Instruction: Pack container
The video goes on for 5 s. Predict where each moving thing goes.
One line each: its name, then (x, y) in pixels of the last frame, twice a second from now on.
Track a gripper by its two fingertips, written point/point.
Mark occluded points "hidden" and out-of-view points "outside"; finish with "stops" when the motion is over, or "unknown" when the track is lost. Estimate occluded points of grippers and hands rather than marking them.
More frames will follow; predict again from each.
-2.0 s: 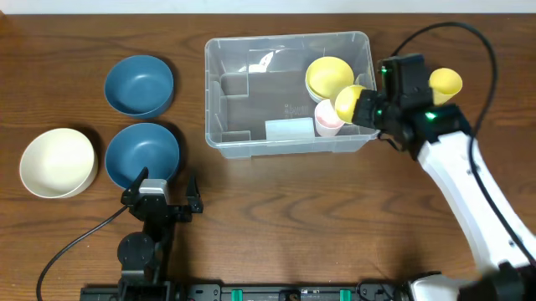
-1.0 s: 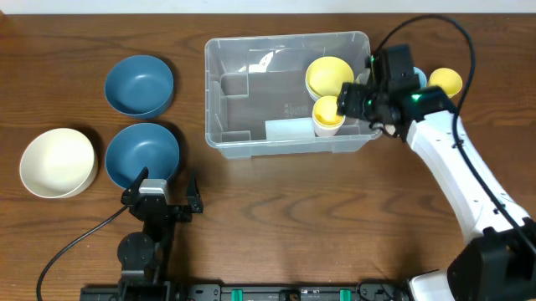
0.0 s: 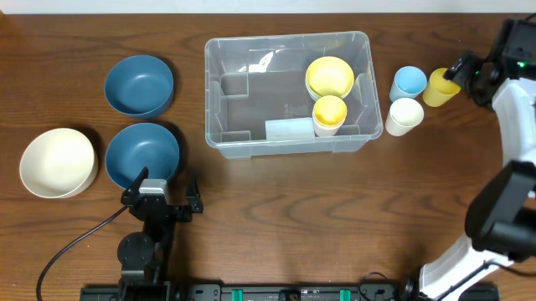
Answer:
yellow cup: (442, 87) (439, 89) (409, 80) (363, 60) (340, 70) (332, 100) (333, 99) (331, 105) (331, 111) stops
robot's right gripper: (453, 73)/(482, 95) (448, 95)/(456, 102) (459, 106)/(459, 106) (412, 36)/(412, 36) (349, 79)/(349, 79) (350, 99)/(350, 99) (352, 98)/(352, 98) (336, 99)/(357, 100) (348, 84)/(374, 88) (431, 57)/(459, 70) (415, 88)/(429, 94)

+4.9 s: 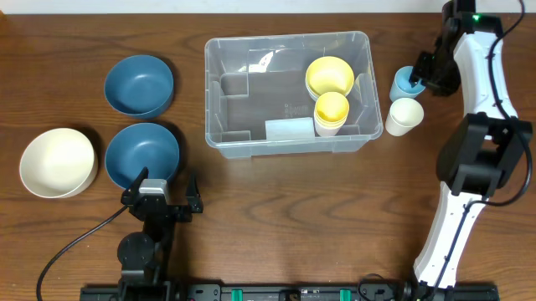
light blue cup: (408, 84) (407, 88) (415, 60) (358, 63) (338, 88) (335, 96) (333, 105) stops
white cup: (405, 117) (405, 118) (405, 120) (405, 120) (405, 120) (405, 120) (405, 120) (405, 120) (407, 117) (417, 101) (427, 86)
robot's right gripper: (415, 85)/(434, 93) (423, 95)/(423, 95) (455, 54)/(455, 54) (369, 68)/(369, 68) (355, 89)/(355, 89) (352, 90)/(357, 91) (348, 93)/(362, 93) (436, 97)/(456, 105) (422, 115)/(437, 122) (416, 131)/(423, 134) (439, 109)/(439, 109)

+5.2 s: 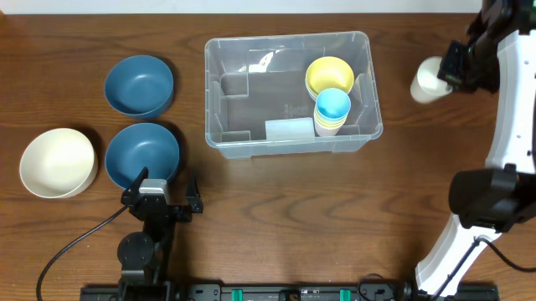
white cup: (431, 80) (379, 82) (337, 85) (333, 94) (331, 103) stops
robot's left gripper: (151, 164)/(196, 169) (151, 164)/(196, 169) (151, 164)/(196, 169) (151, 164)/(196, 169) (151, 164)/(196, 169) (151, 164)/(196, 169) (151, 164)/(196, 169) (151, 164)/(196, 169) (157, 161)/(203, 170) (139, 156)/(191, 162) (148, 136)/(196, 141)
robot's right gripper: (448, 87)/(448, 87) (360, 66)/(361, 66) (355, 91)/(355, 91) (350, 93)/(350, 93) (339, 94)/(358, 95) (350, 83)/(383, 86) (464, 55)/(505, 83) (503, 64)/outside stops

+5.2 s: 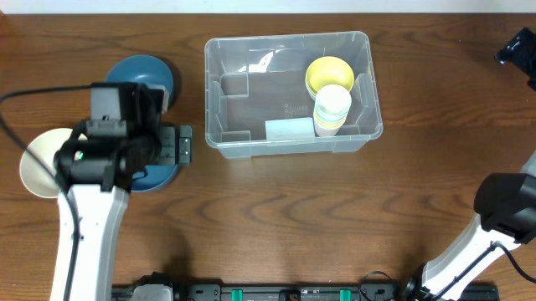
dark blue bowl: (142, 157) (142, 157) (142, 157) (142, 157) (140, 156) (130, 147) (142, 106) (198, 54) (255, 62) (258, 79) (262, 96)
robot's left gripper: (145, 129)/(192, 134) (158, 143)/(198, 141) (160, 137)/(190, 126) (163, 137)/(189, 125) (177, 140)/(184, 137) (164, 141)/(165, 140) (166, 91)/(167, 91) (270, 44)/(271, 45) (299, 80)/(300, 81) (301, 100)/(302, 100) (289, 103)/(302, 111)

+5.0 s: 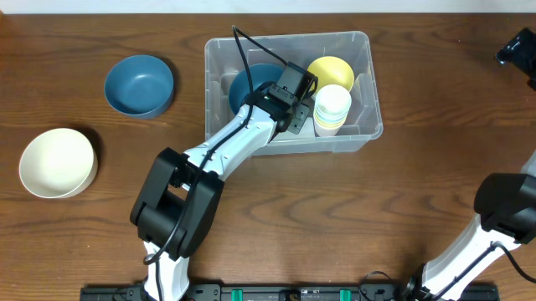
dark blue bowl: (139, 86) (139, 86) (139, 86) (139, 86) (135, 84) (114, 76) (159, 44) (225, 45) (249, 73) (255, 90) (257, 96)
robot's left gripper: (289, 103)/(302, 111) (281, 87)/(304, 98) (164, 27)/(205, 32) (150, 64)/(188, 66) (167, 90)/(180, 91) (161, 87)/(161, 87) (177, 20)/(178, 20) (288, 59)/(289, 60) (292, 87)/(292, 88) (286, 96)/(294, 101) (270, 79)/(292, 93)

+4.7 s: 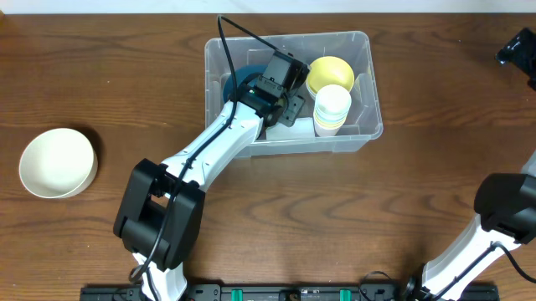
cream bowl: (59, 163) (59, 163) (59, 163) (59, 163) (66, 160) (79, 156) (139, 99) (207, 36) (240, 55) (250, 71) (249, 79)
robot's left gripper: (281, 89)/(301, 103) (227, 52)/(255, 63) (59, 97)/(89, 84) (79, 134)/(102, 121) (95, 141)/(103, 137) (113, 130)/(114, 129) (166, 57)/(166, 57) (263, 40)/(264, 40) (289, 73)/(289, 73) (293, 89)/(294, 89) (285, 96)/(286, 97)

